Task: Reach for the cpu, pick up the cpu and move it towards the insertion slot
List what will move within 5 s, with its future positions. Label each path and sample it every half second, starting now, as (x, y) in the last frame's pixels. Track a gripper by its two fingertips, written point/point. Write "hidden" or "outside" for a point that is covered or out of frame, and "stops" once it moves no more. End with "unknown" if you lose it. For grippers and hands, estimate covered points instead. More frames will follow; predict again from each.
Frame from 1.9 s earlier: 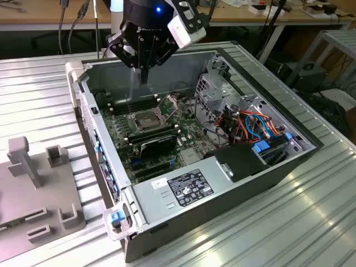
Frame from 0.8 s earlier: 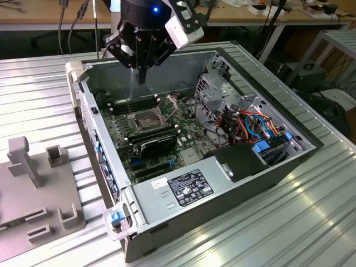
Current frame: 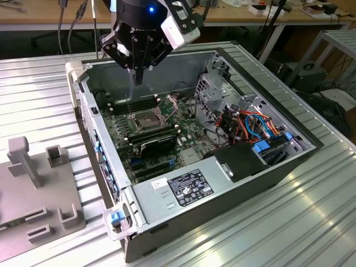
gripper: (136, 82)/(136, 82) (134, 82)/(133, 82) (132, 82)/(132, 82) (130, 83)/(130, 83) (128, 83)/(128, 83) (126, 83)/(126, 84) (123, 84)/(123, 84) (121, 84)/(120, 84) (118, 85)/(118, 85) (116, 85)/(116, 85) (113, 86)/(113, 86)

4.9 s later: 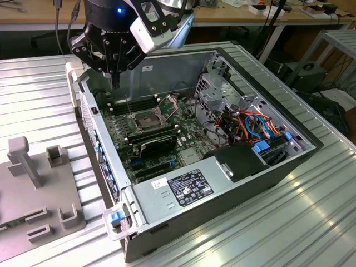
gripper: (114, 86)/(114, 86) (112, 86)/(111, 86) (109, 86)/(109, 87) (107, 87)/(107, 87) (104, 87)/(104, 87) (102, 88)/(102, 88) (100, 88)/(100, 88) (97, 89)/(97, 89) (95, 89)/(95, 89) (91, 90)/(91, 90) (89, 90)/(89, 90)

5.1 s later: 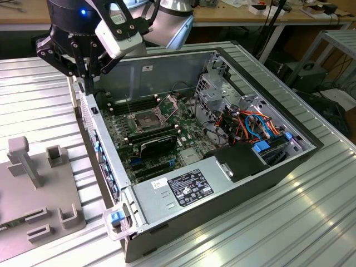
gripper: (88, 90)/(88, 90) (86, 91)/(85, 91) (83, 91)/(83, 91) (75, 93)/(75, 93) (68, 94)/(68, 94) (63, 96)/(62, 96) (59, 98)/(59, 98) (51, 102)/(51, 102) (47, 103)/(47, 103) (41, 104)/(40, 104) (31, 106)/(31, 106)

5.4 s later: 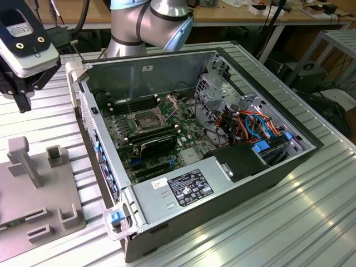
gripper: (25, 107)/(24, 107) (15, 108)/(14, 108) (5, 110)/(5, 110) outside outside outside outside outside outside outside outside

